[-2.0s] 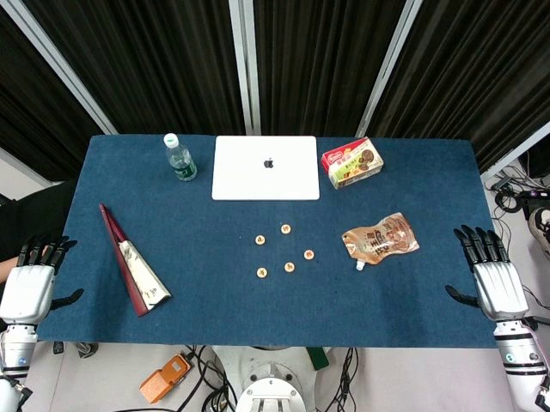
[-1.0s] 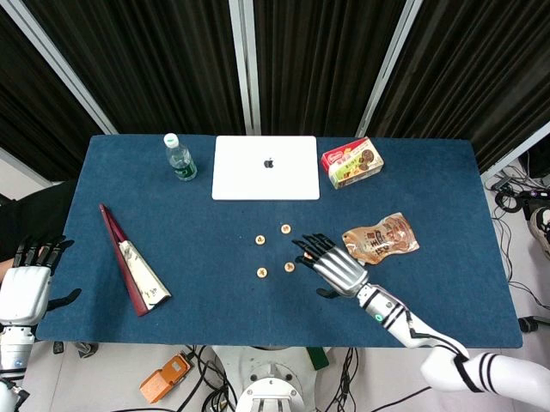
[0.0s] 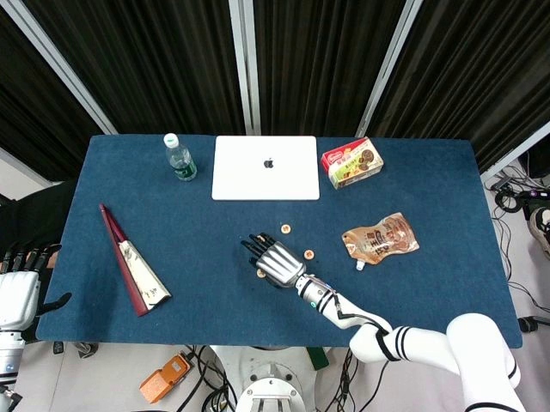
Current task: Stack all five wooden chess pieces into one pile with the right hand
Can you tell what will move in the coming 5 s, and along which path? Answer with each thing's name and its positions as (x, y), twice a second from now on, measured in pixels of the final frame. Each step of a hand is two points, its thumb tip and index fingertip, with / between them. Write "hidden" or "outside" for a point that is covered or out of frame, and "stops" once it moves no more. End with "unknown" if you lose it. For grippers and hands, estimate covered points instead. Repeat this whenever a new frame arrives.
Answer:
round wooden chess piece: (262, 272) (260, 270) (266, 239) (263, 238) stops
round wooden chess piece: (285, 228) (285, 228) hidden hidden hidden hidden (285, 228) (284, 229) (266, 233) (261, 237) (261, 237)
right robot hand: (266, 277)/(250, 261) (263, 276)/(250, 260) (268, 245)/(257, 227) (265, 243)/(254, 226) (263, 244)/(252, 227) (274, 239)/(261, 221) (287, 235)/(275, 217) (287, 235)/(276, 217) (269, 239)/(257, 221) (266, 243)/(252, 225) (265, 242)/(251, 223)

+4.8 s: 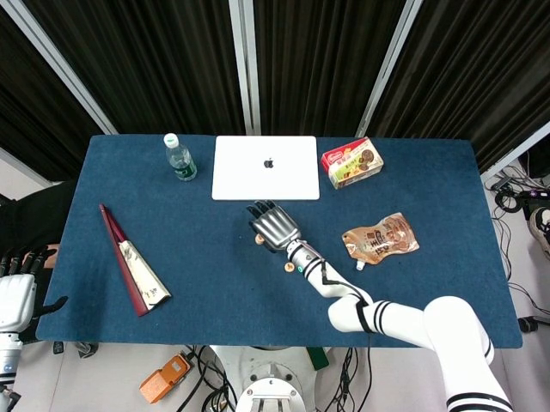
round wooden chess piece: hidden hidden (308, 254) (308, 254) (308, 253) (278, 235) (265, 236) stops
right robot hand: (264, 243)/(250, 224) (267, 241)/(253, 222) (311, 255)/(299, 235) (315, 260)/(303, 241) (311, 259)/(300, 241) (279, 241)/(268, 222) (268, 242)/(255, 223) (264, 242)/(251, 223) (264, 241)/(249, 221) (291, 252)/(278, 232) (299, 266)/(287, 249)

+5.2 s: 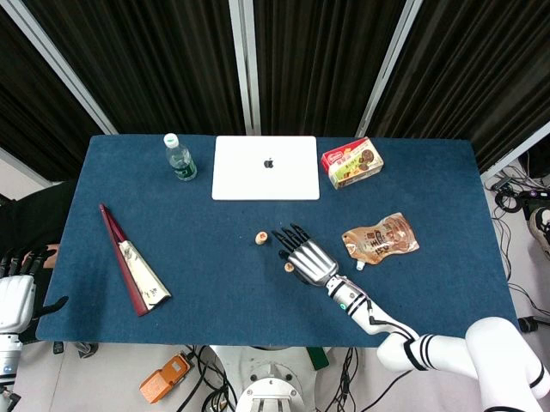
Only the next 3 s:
round wooden chess piece: (290, 267) (289, 267) (278, 248) (263, 232) stops
right robot hand: (293, 271)/(280, 254) (290, 272)/(278, 256) (279, 254)/(267, 237) (266, 238)/(252, 219) stops

